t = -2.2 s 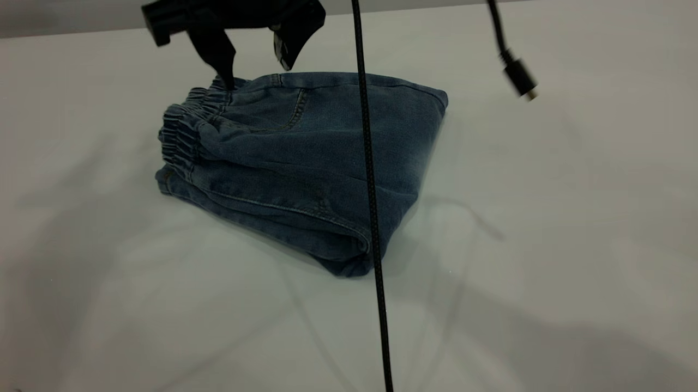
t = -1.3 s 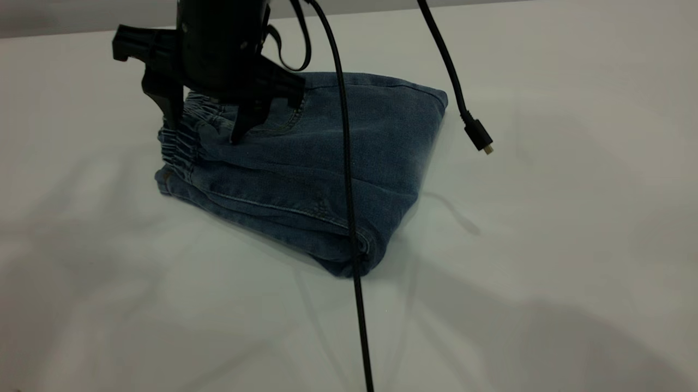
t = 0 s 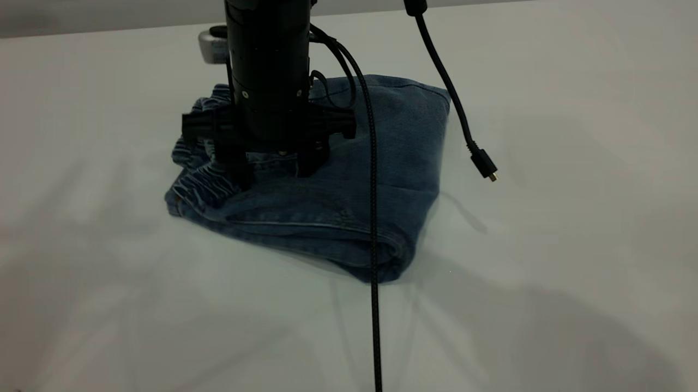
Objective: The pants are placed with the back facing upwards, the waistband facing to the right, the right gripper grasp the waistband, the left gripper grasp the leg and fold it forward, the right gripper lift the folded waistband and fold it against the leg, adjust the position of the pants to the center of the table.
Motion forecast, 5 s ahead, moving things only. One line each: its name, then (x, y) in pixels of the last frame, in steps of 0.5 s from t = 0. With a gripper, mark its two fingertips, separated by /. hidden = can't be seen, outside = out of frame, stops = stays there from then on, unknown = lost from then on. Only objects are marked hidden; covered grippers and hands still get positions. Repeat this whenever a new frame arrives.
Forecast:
folded blue denim pants: (322, 175) (336, 181) stops
robot's right gripper: (297, 163)/(332, 162) (324, 188)/(356, 175) (309, 139)/(342, 126) outside outside outside outside outside outside outside outside

